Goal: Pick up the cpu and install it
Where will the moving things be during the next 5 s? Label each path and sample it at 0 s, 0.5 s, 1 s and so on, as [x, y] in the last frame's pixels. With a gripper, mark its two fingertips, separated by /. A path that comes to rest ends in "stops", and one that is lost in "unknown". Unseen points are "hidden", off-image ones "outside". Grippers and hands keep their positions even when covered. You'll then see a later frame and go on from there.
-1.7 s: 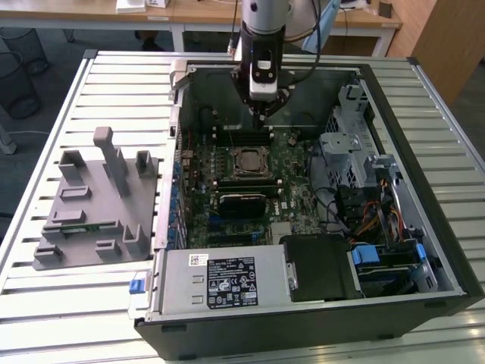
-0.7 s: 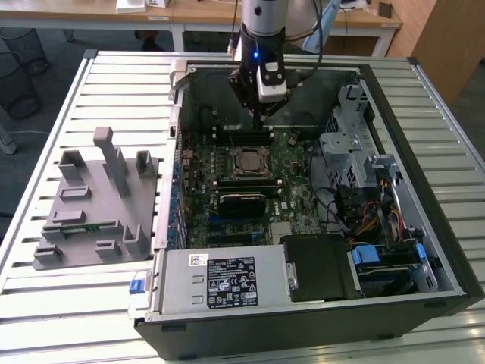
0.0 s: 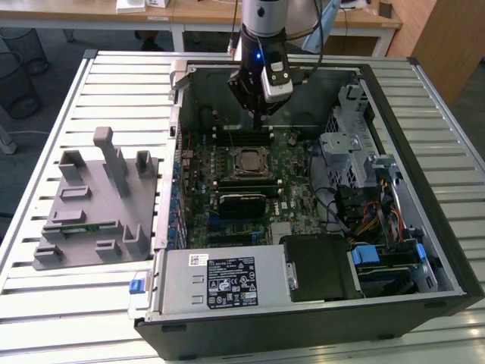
gripper: [250, 151]/[250, 151] [250, 151]/[249, 151] [249, 151]/[249, 151] [249, 151]/[249, 151] [249, 151]/[249, 151] [245, 151]/[245, 151] [238, 152]/[238, 152] [233, 153]/[233, 153] [227, 153]/[227, 153] [220, 154]/[220, 154] [216, 154]/[216, 154]

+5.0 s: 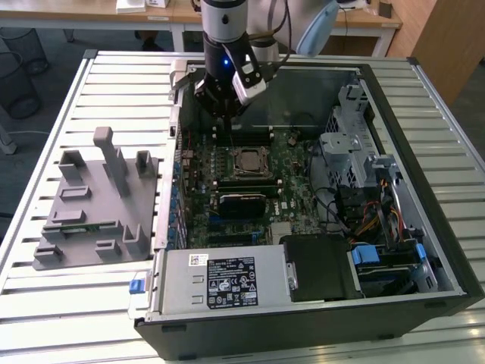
thin metal CPU socket lever: [230, 134] [230, 134] [230, 134] [230, 134] [230, 134] [230, 134] [233, 135] [238, 136] [241, 137] stops
gripper: [216, 154]/[216, 154] [211, 155]/[211, 155] [208, 155]/[208, 155] [208, 152]/[208, 152] [208, 150]/[208, 150] [209, 150]/[209, 150] [211, 150]/[210, 150] [217, 151]/[216, 151] [225, 151]/[225, 151] [229, 151]/[229, 151] [230, 152]/[229, 152]

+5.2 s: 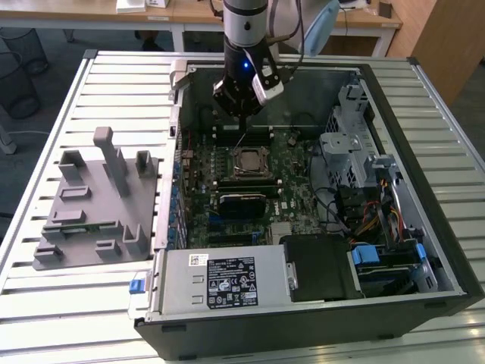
thin metal CPU socket lever: [242, 137] [243, 137] [244, 138] [244, 139] [245, 140] [246, 141] [246, 142] [247, 144] [247, 146] stops
gripper: [231, 153]/[231, 153] [235, 153]/[235, 153] [237, 154]/[237, 154] [238, 156]/[238, 156] [240, 157]/[240, 157] [242, 159]/[242, 159] [244, 161]/[244, 161] [246, 162]/[246, 162] [246, 164]/[246, 164] stops

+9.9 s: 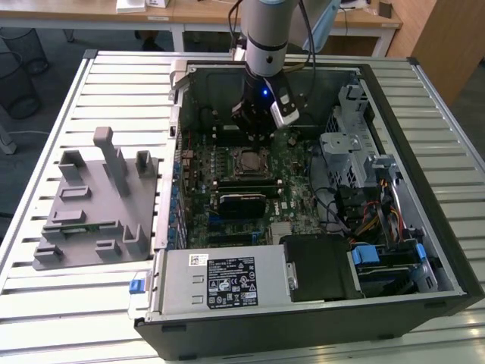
gripper: [248, 168]/[247, 168] [248, 166]/[248, 166] [248, 165]/[248, 165] [249, 166]/[248, 166] [249, 166]/[249, 166] [250, 167]/[249, 167] [250, 167]/[250, 167] [250, 164]/[250, 164] stops

